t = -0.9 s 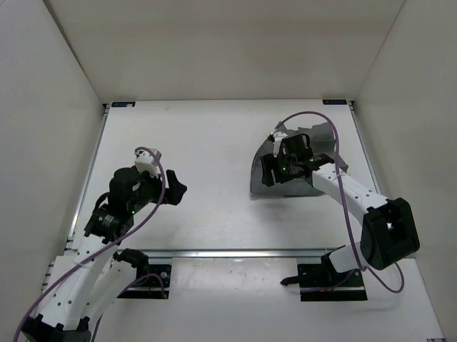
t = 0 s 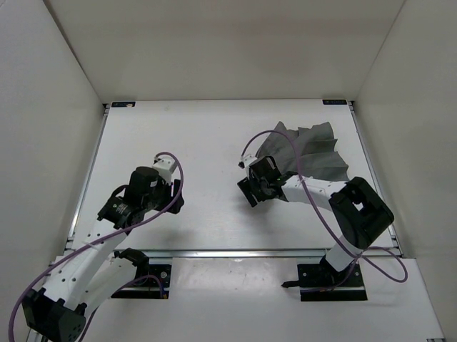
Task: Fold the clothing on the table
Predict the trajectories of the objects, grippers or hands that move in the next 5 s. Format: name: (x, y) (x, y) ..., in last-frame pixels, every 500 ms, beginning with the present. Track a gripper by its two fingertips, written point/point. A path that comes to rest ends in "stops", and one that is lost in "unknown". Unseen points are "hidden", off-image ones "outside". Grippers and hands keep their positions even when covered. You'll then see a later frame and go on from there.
grey pleated skirt: (301, 157) (294, 165) (287, 172) (284, 176) (284, 175) (265, 152) (244, 159) (236, 128) (235, 149) (247, 179) (258, 176)
robot's left gripper: (166, 197)/(184, 202) (169, 191)/(180, 194) (212, 172)/(226, 176) (229, 163)/(245, 168) (240, 166)/(245, 167) (219, 128)/(219, 128) (176, 101)/(176, 101) (179, 87)/(179, 87) (184, 154)/(184, 154) (190, 193)/(190, 193) (207, 136)/(223, 132)
robot's right gripper: (250, 199)/(262, 190) (248, 198)/(248, 198) (286, 205)/(286, 205) (297, 206)/(297, 206) (296, 206)/(296, 206) (299, 164)/(299, 164) (292, 127)/(292, 127) (277, 85)/(277, 85) (276, 157)/(276, 157) (282, 203)/(282, 203) (295, 169)/(295, 169)

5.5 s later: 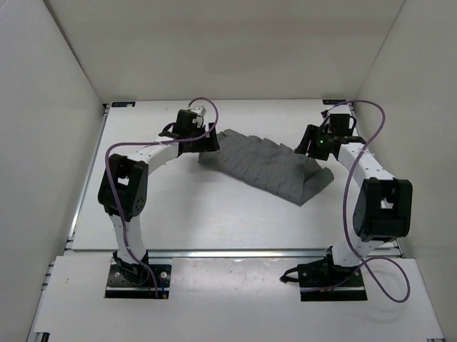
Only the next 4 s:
grey pleated skirt: (268, 166) (265, 167) (263, 168) (253, 174) (237, 175) (219, 180) stops
robot's left gripper: (199, 147)/(219, 146) (192, 158)/(208, 156) (205, 170)/(205, 170) (199, 189)/(199, 189) (199, 194)/(199, 194) (198, 196)/(198, 196) (198, 197)/(198, 197) (185, 199)/(193, 197) (168, 179)/(187, 173)
robot's right gripper: (297, 151)/(307, 154) (307, 174)/(314, 177) (305, 191)/(311, 195) (296, 191)/(303, 196) (268, 151)/(268, 151) (208, 189)/(208, 189) (195, 195)/(195, 195) (193, 201)/(196, 200) (212, 181)/(221, 171)

